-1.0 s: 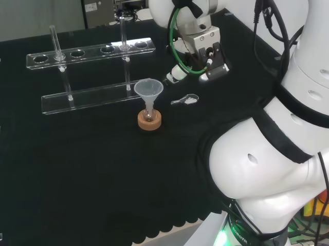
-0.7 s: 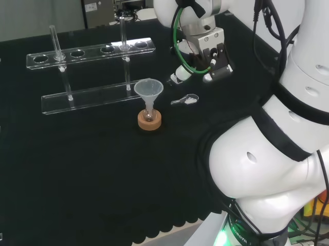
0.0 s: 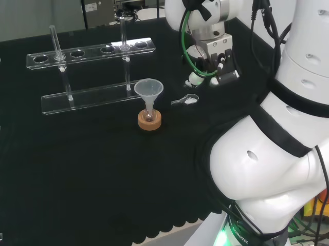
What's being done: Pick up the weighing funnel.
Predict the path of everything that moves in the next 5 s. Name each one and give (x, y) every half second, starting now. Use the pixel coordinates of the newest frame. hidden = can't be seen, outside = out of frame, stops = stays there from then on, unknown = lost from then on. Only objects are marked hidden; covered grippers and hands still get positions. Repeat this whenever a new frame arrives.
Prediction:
robot's hand: (189, 72) (193, 82) (188, 88) (188, 90) (186, 93) (191, 94) (189, 97) (189, 98) (189, 98) (189, 99) (189, 101)

